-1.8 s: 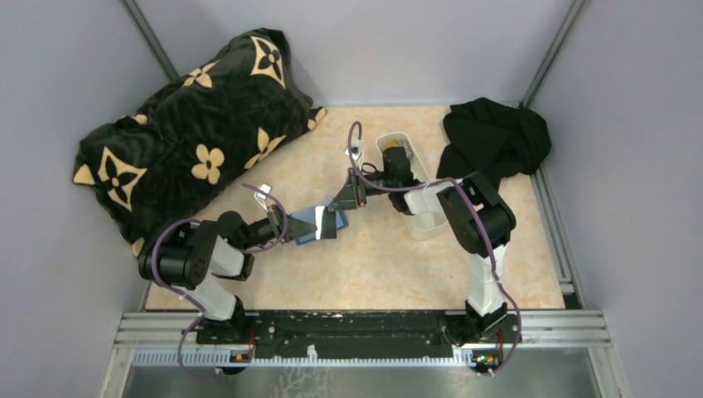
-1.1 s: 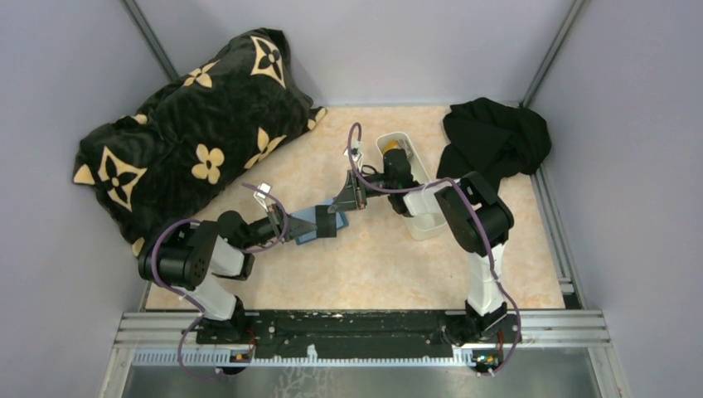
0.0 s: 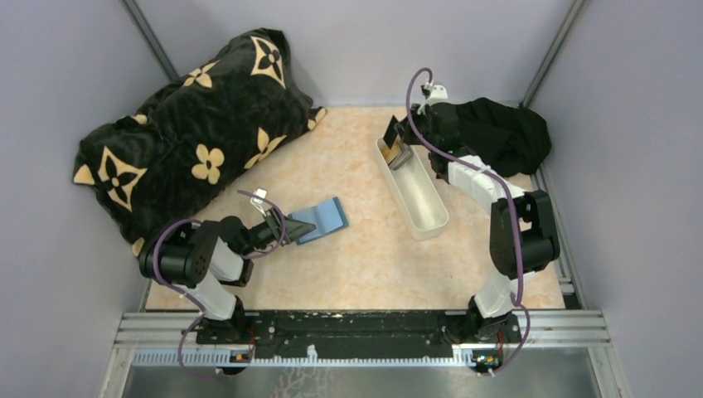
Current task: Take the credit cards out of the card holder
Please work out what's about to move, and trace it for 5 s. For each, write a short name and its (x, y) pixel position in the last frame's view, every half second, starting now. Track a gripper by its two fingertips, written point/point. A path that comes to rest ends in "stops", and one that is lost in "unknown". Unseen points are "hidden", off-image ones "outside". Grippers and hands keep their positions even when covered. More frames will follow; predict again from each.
black credit card: (391, 131) (399, 143) (393, 148) stops
robot's left gripper: (312, 226)/(315, 226) (307, 217)/(312, 220) (307, 219)/(312, 221) (309, 228)/(313, 228) (310, 234)/(314, 233) (310, 227)/(315, 226) (304, 214)/(304, 214) (302, 231)/(302, 231) stops
robot's right gripper: (397, 125)/(397, 125) (404, 136)/(404, 136) (397, 138)/(397, 138) (388, 147)/(389, 147) (394, 146)/(396, 146) (391, 136)/(394, 136) (349, 175)/(350, 174) (334, 205)/(335, 204) (324, 216)/(325, 215) (316, 216)/(317, 215) (317, 202)/(318, 202)

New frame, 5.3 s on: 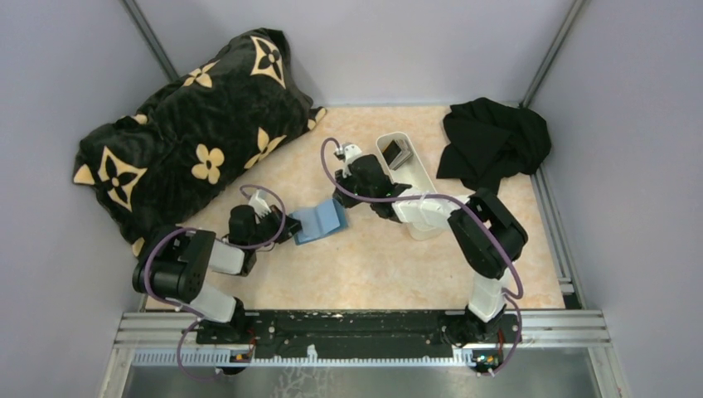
blue card holder: (319, 221) (314, 223) (311, 226) (309, 227) (310, 227) (309, 227) stops
robot's left gripper: (306, 224)/(306, 224) (313, 218)/(313, 218) (315, 221)/(315, 221) (309, 211)/(311, 211) (297, 223)/(306, 220) (284, 218)/(293, 215) (288, 223)/(297, 220) (306, 224)/(313, 221) (321, 225)/(328, 223) (297, 214)/(306, 211) (275, 223)/(285, 219)
robot's right gripper: (333, 195)/(334, 195) (338, 218)/(339, 217) (335, 222)/(335, 222) (323, 215)/(323, 215) (335, 223)/(335, 223) stops

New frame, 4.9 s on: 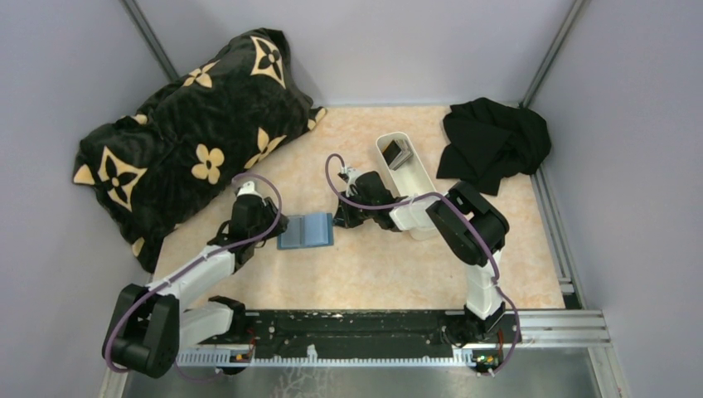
blue card holder: (305, 231) (305, 231) (307, 230) (312, 229) (317, 229) (322, 230) stops
black credit card with chip: (291, 232) (291, 232) (297, 231) (305, 230) (310, 230) (314, 230) (332, 228) stops
robot's left gripper: (276, 222)/(286, 219) (285, 227)/(294, 224) (304, 224)/(312, 222) (313, 224)/(320, 221) (319, 224)/(325, 222) (319, 222)/(327, 219) (328, 226)/(334, 224) (327, 224)/(334, 221) (318, 220)/(326, 218) (320, 229)/(327, 226) (326, 229)/(326, 229)
robot's right gripper: (332, 222)/(333, 222) (332, 223)/(332, 222) (332, 221)/(332, 221) (335, 220)/(335, 220) (333, 210)/(335, 208) (335, 226)/(337, 225) (343, 219)/(344, 219) (350, 211)/(350, 211) (344, 220)/(344, 220) stops

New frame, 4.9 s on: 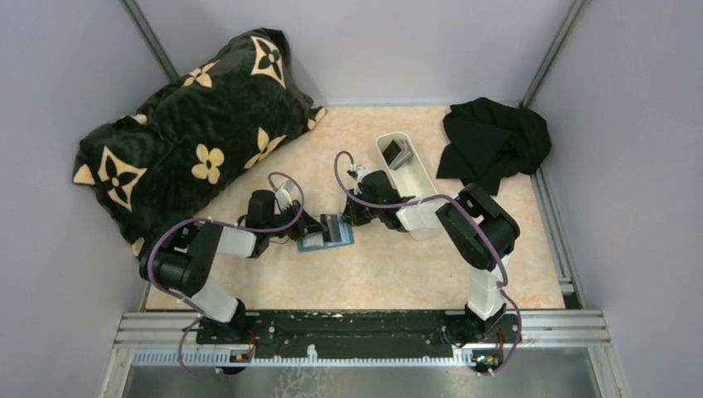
black credit card with chip: (331, 228) (314, 218) (323, 218) (338, 218) (344, 218) (342, 213) (368, 163) (385, 148) (392, 150) stops
robot's left gripper: (327, 229)/(327, 229) (308, 220)/(308, 220) (317, 218)/(317, 218) (336, 222)/(336, 222) (339, 217)/(339, 217) (339, 216)/(338, 219) (315, 200)/(321, 209) (314, 202)/(323, 210) (315, 204)/(324, 211) stops
robot's right gripper: (340, 220)/(340, 220) (339, 219)/(339, 219) (350, 198)/(352, 197) (346, 195)/(350, 192) (348, 206)/(350, 204) (348, 206)/(348, 206) (376, 158)/(376, 158) (405, 128)/(405, 128) (400, 136)/(400, 136) stops

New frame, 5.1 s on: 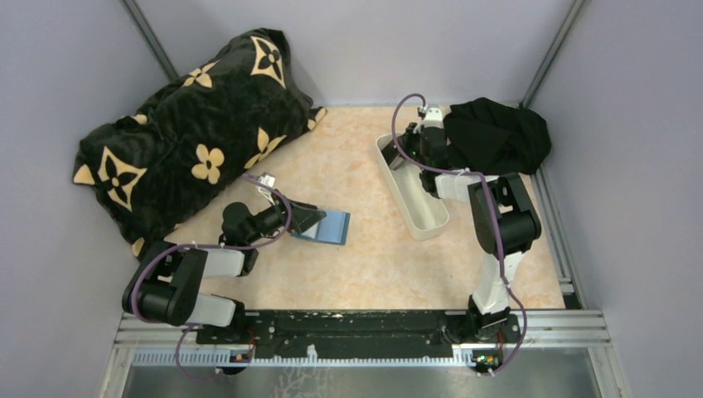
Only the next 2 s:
robot's left gripper: (316, 207)/(325, 213) (298, 204)/(316, 202) (291, 209)/(311, 204) stops
robot's right gripper: (398, 137)/(398, 137) (355, 158)/(357, 158) (337, 210)/(338, 209) (343, 234)/(344, 234) (342, 234)/(343, 234)

